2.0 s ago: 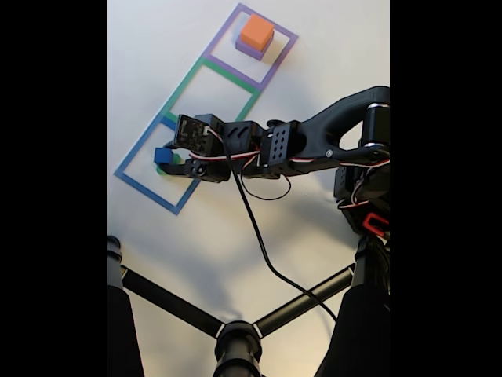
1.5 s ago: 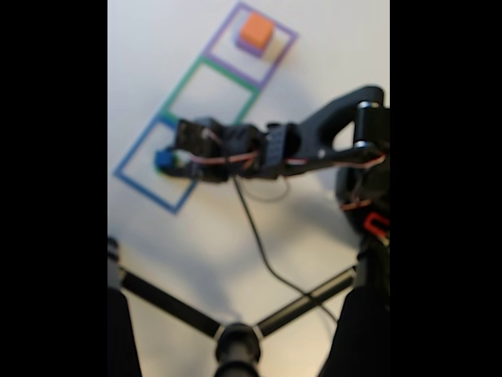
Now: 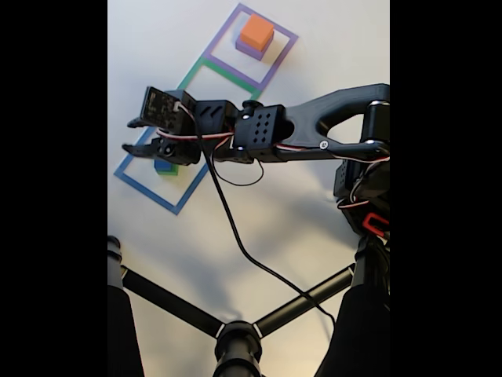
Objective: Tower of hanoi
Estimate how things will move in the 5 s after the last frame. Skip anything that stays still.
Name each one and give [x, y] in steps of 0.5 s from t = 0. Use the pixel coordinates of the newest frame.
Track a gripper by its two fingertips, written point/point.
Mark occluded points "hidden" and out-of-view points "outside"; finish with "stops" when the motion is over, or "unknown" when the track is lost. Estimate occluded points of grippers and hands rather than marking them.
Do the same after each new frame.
black robot gripper: [127, 125]/[122, 146] [190, 46]/[182, 61] [254, 6]/[245, 13] outside outside outside outside [314, 0]/[256, 23] [308, 3]/[252, 32] [298, 9]/[245, 45] [287, 12]/[236, 50]

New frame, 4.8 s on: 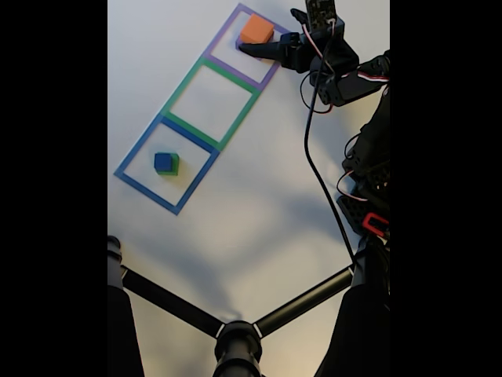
orange cube: [256, 32] [256, 32] [256, 32] [256, 32] [256, 32] [255, 29] [254, 28] [240, 18] [242, 8] [247, 6] [240, 34]
black robot gripper: [291, 10]/[238, 48] [282, 14]/[232, 52] [274, 16]/[227, 54] [273, 15]/[227, 48] [269, 20]/[229, 48] [267, 22]/[237, 40] [267, 23]/[238, 38] [253, 13]/[225, 30] [257, 5]/[232, 20] [263, 5]/[240, 18] [256, 30]/[232, 48]

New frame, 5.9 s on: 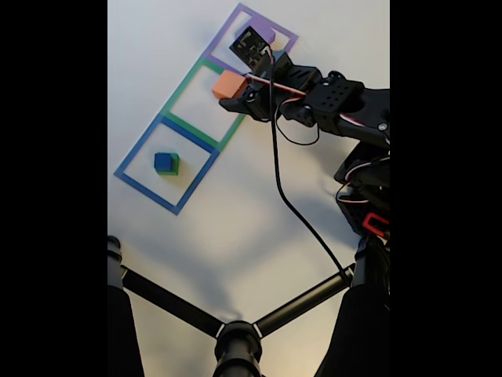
orange cube: [229, 86] [221, 92] [215, 98] [213, 102] stops
black robot gripper: [244, 75]/[219, 101] [234, 81]/[211, 107] [225, 86]/[205, 112] [220, 88]/[200, 116] [215, 81]/[196, 112] [217, 61]/[208, 74] [281, 71]/[272, 85] [276, 93]/[257, 132] [234, 108]/[218, 154] [206, 117]/[193, 168] [191, 122]/[180, 174]

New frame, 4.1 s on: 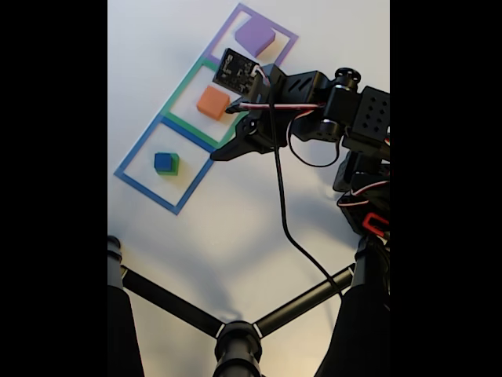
small blue cube: [163, 162] [163, 162] [163, 162] [163, 162] [163, 162] [163, 162] [163, 162] [163, 162] [159, 147] [153, 122] [147, 97]
black robot gripper: [226, 111]/[210, 157] [201, 119]/[188, 171] [189, 123]/[178, 175] [177, 126]/[168, 178] [169, 132]/[162, 184] [165, 138]/[159, 183] [162, 142]/[157, 178] [159, 147]/[155, 173] [156, 134]/[150, 157] [152, 111]/[145, 133] [148, 87]/[139, 109]

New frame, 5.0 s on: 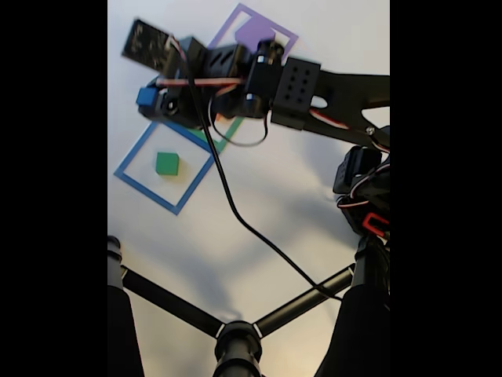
small blue cube: [147, 97] hidden hidden hidden hidden hidden [288, 8] [271, 19] [259, 23] [255, 18] [255, 23]
black robot gripper: [148, 87]/[139, 109] [220, 44]/[209, 55] [292, 0]/[279, 0] [326, 0]/[313, 0] [316, 0]/[301, 4] [307, 1]/[289, 8] [295, 3]/[276, 14] [278, 12]/[260, 23] [266, 16]/[248, 27] [261, 11]/[244, 21] [258, 7]/[235, 14]

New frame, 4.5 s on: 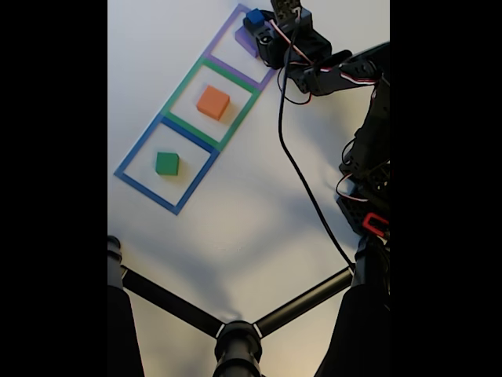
small blue cube: [255, 18] [255, 23] [255, 28] stops
black robot gripper: [261, 11]/[244, 21] [258, 7]/[235, 14] [255, 3]/[225, 6] [254, 0]/[222, 2] [264, 3]/[241, 10] [273, 5]/[260, 18] [274, 37]/[265, 62] [249, 87]/[237, 123] [218, 114]/[203, 163] [196, 112]/[182, 167] [197, 123]/[185, 177]

